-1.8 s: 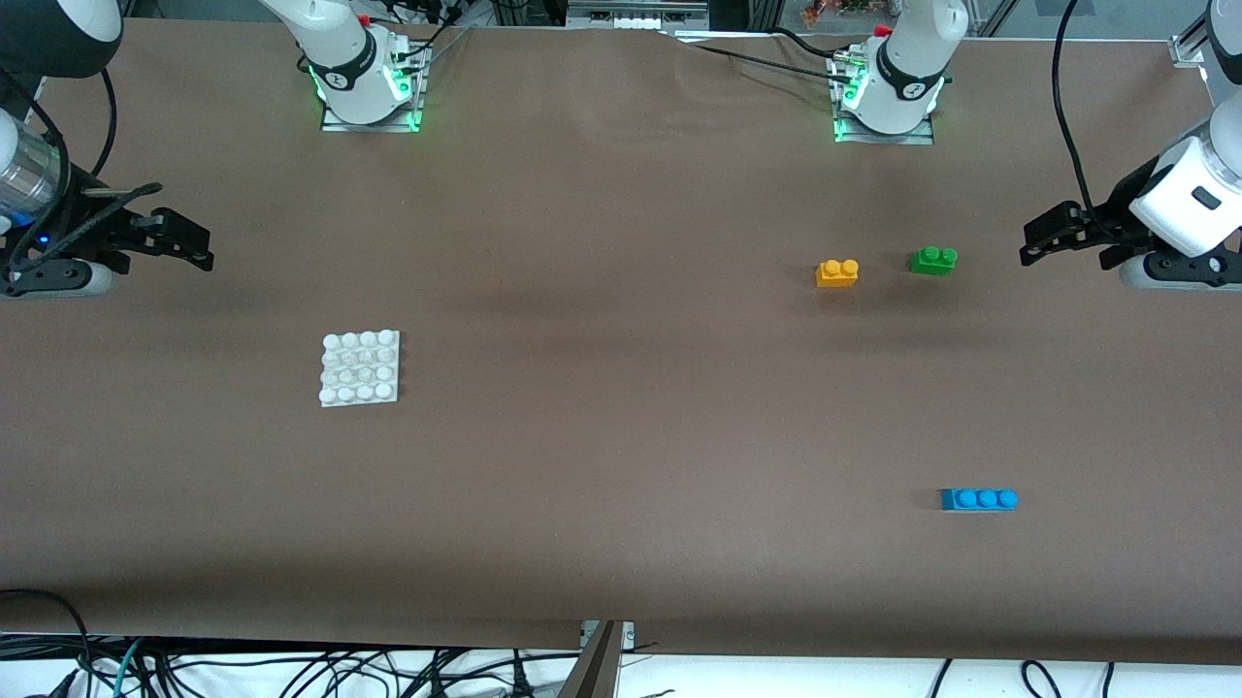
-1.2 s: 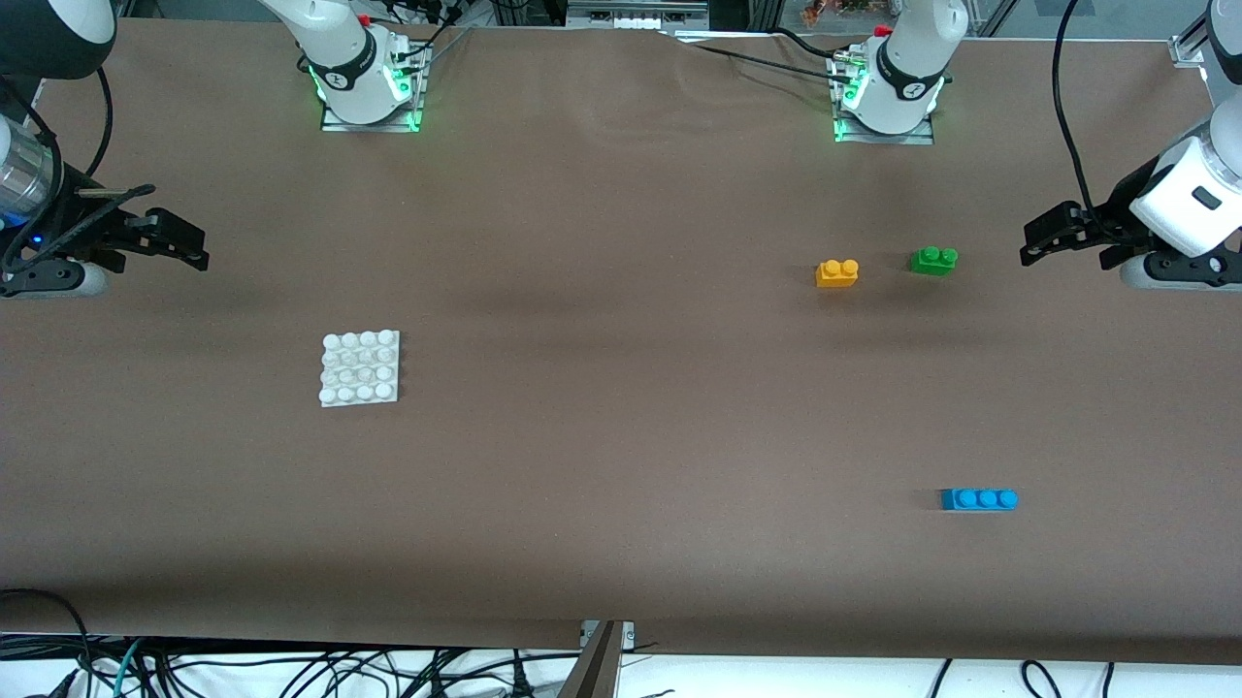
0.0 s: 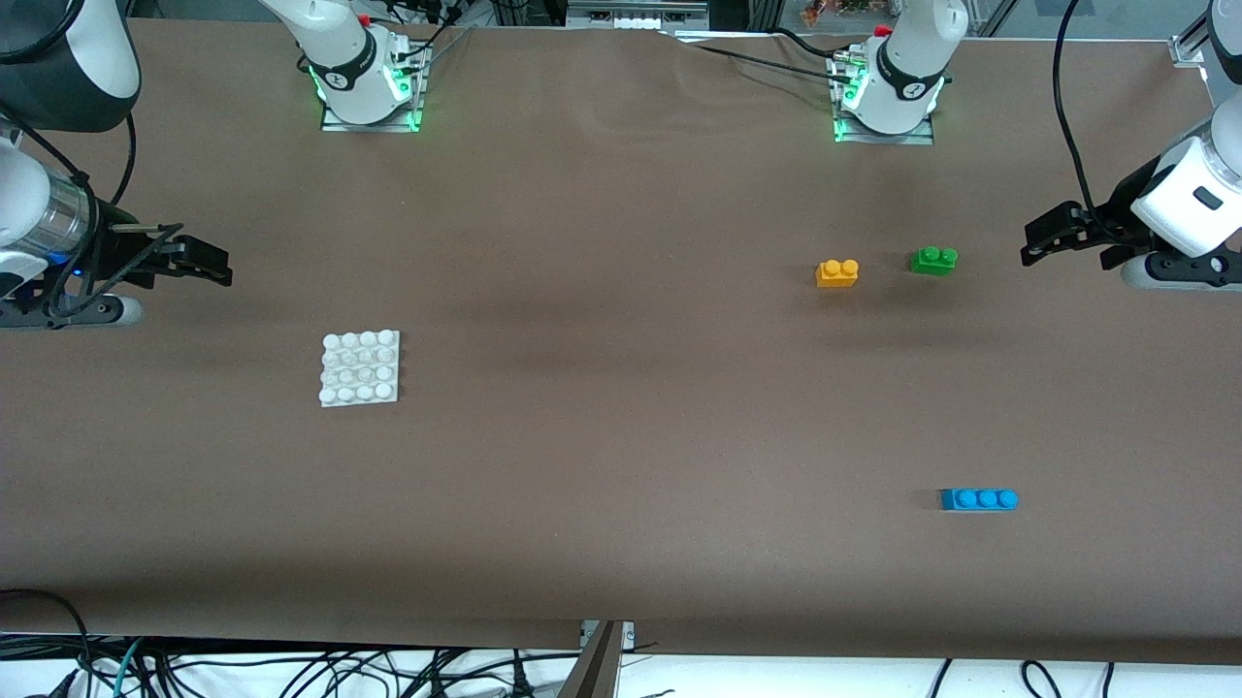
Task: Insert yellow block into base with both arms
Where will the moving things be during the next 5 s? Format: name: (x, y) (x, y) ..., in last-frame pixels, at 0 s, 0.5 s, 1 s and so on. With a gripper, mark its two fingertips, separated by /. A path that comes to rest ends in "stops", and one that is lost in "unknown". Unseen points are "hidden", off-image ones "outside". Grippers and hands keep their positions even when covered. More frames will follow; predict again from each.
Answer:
robot's left gripper: (1026, 258)/(1100, 260) (1026, 257)/(1100, 260) (1026, 255)/(1099, 258) (1026, 255)/(1100, 258) (1028, 254)/(1101, 256) (1030, 249)/(1103, 250) (1023, 261)/(1092, 260) (1010, 275)/(1077, 275) (981, 277)/(1047, 279) (984, 278)/(1051, 281) (986, 267)/(1055, 271)
robot's right gripper: (155, 281)/(226, 278) (156, 280)/(226, 277) (153, 278)/(224, 275) (150, 276)/(221, 273) (163, 281)/(232, 279) (232, 326)/(291, 324) (280, 361)/(332, 359) (295, 373)/(344, 372) (304, 376)/(352, 376) (311, 378)/(354, 378) (320, 378)/(356, 378)

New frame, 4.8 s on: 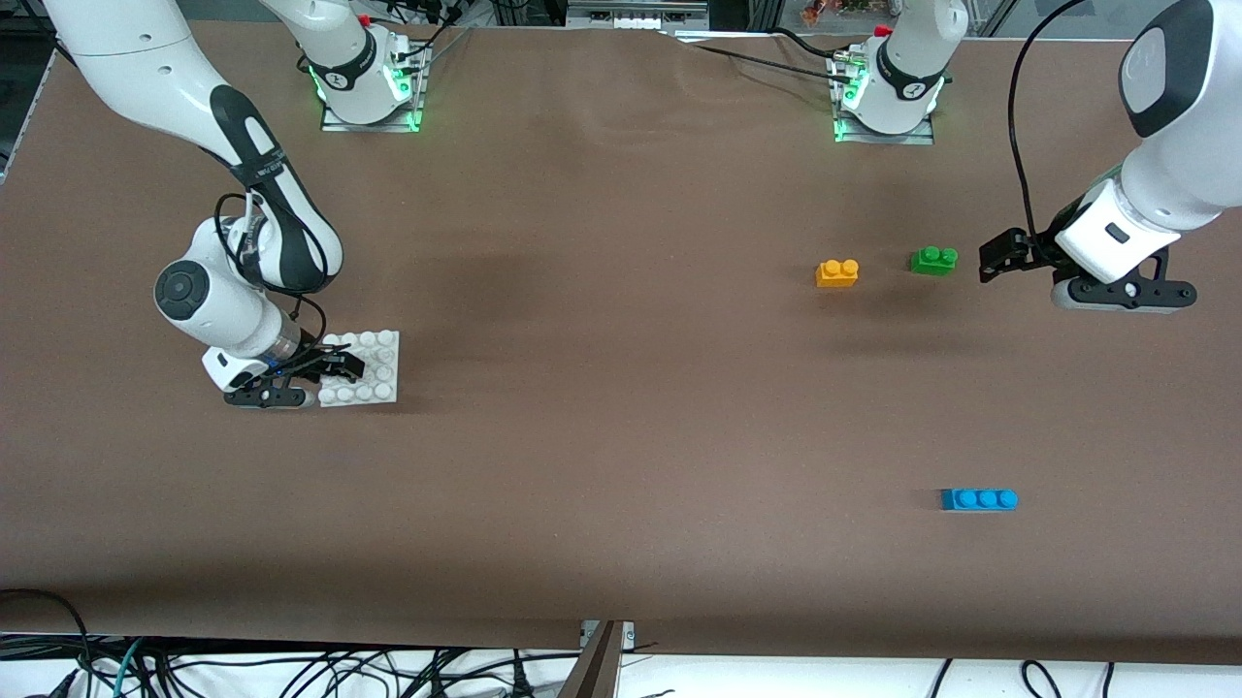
white studded base: (361, 368) (385, 366) (413, 364) (452, 361) (491, 358) (526, 351) (580, 354) (625, 353) (655, 350) (666, 349) (671, 349)
robot's left gripper: (984, 276)/(1052, 279) (990, 254)/(1060, 258) stops
robot's right gripper: (318, 378)/(353, 379) (341, 376)/(376, 377) (377, 371)/(410, 374) (427, 368)/(460, 373) (456, 366)/(486, 372) (488, 357)/(516, 364) (541, 358)/(570, 366) (593, 355)/(622, 364) (623, 351)/(651, 360) (638, 350)/(666, 359) (628, 350)/(662, 364)

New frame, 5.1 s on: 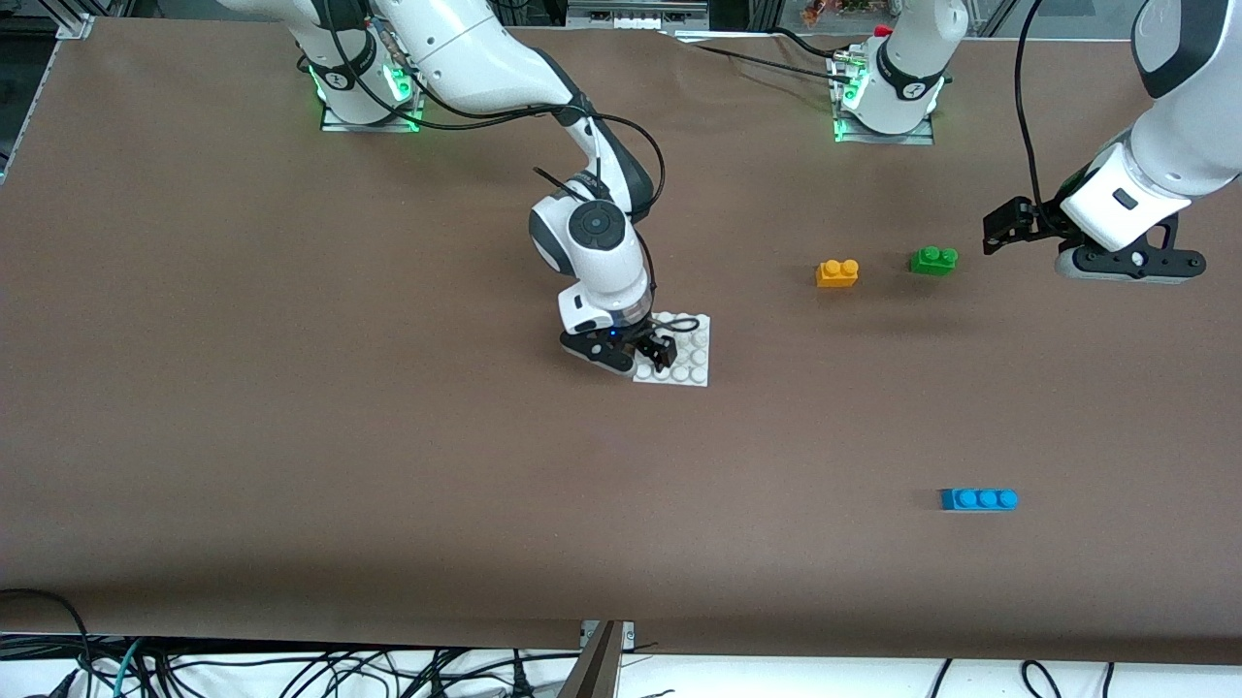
robot's left gripper: (988, 247)/(1058, 251) (988, 247)/(1058, 251) (954, 234)/(1023, 240) (892, 243)/(954, 249) (832, 245)/(887, 252) (818, 250)/(868, 257) (811, 256)/(859, 263) (810, 257)/(858, 264) (807, 262)/(854, 268) (816, 266)/(847, 270) (829, 262)/(862, 265)
robot's right gripper: (620, 351)/(658, 368) (519, 375)/(571, 391) (351, 367)/(414, 372) (199, 283)/(270, 288) (159, 233)/(231, 239) (151, 231)/(224, 233) (127, 229)/(203, 232) (115, 230)/(193, 235) (134, 267)/(211, 270) (127, 264)/(207, 265) (127, 256)/(206, 257)

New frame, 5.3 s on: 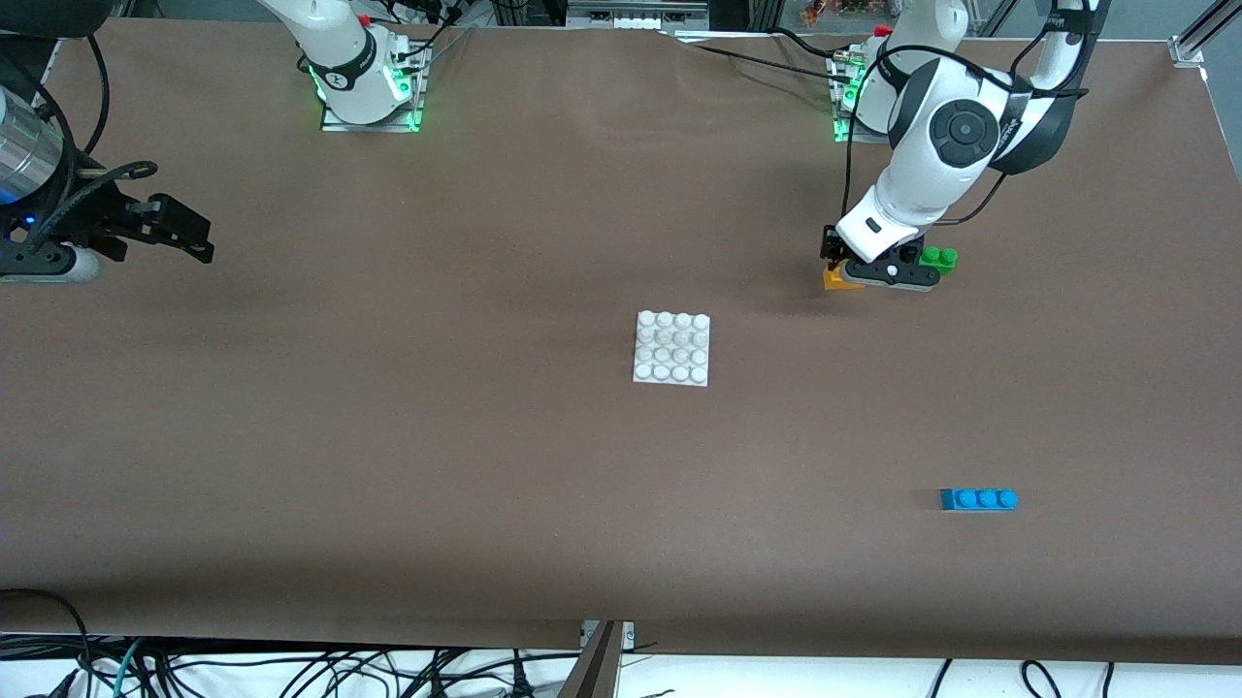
yellow block: (844, 275) (796, 318) (756, 360) (736, 353) hidden hidden (679, 332) stops
robot's left gripper: (832, 265)/(868, 269) (785, 308)/(821, 316) (746, 350)/(781, 358) (723, 342)/(759, 350) (714, 337)/(750, 345) (686, 332)/(720, 339) (668, 329)/(702, 337) (664, 326)/(697, 333) (659, 321)/(691, 329) (658, 321)/(691, 329) (652, 322)/(701, 333)

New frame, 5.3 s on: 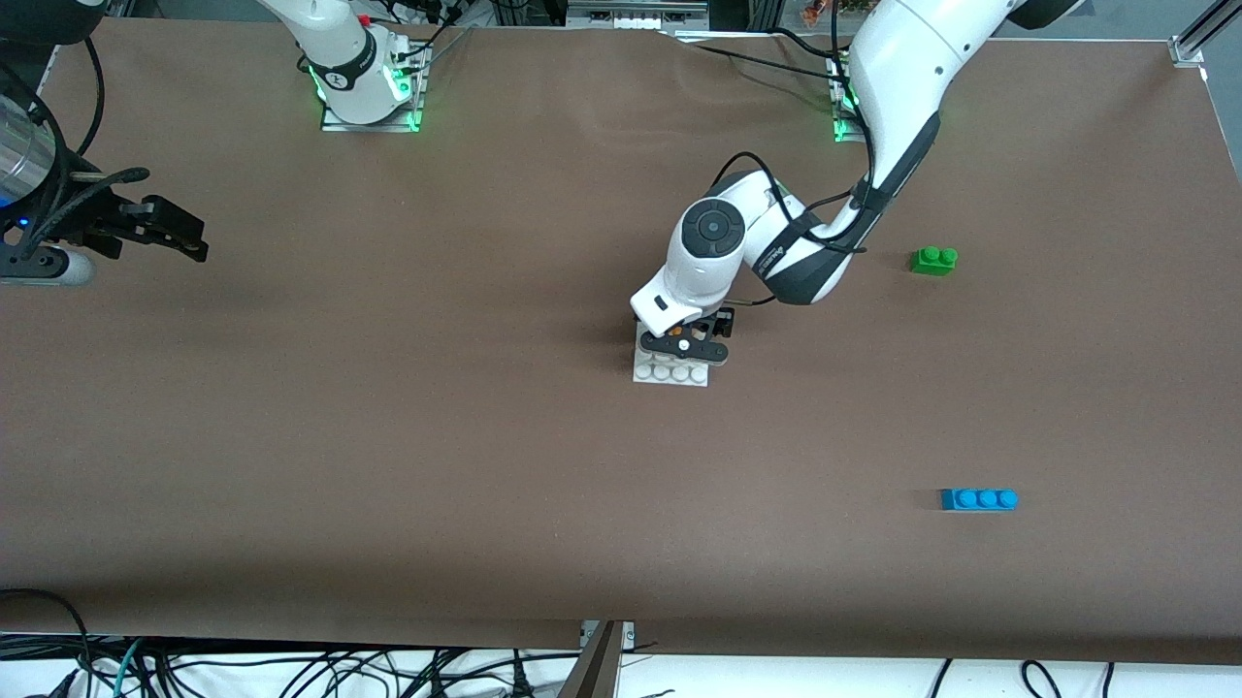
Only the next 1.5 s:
robot's left gripper: (652, 325)/(703, 334) (723, 323)/(785, 321) (849, 357)/(920, 349) (959, 331)/(1035, 330)

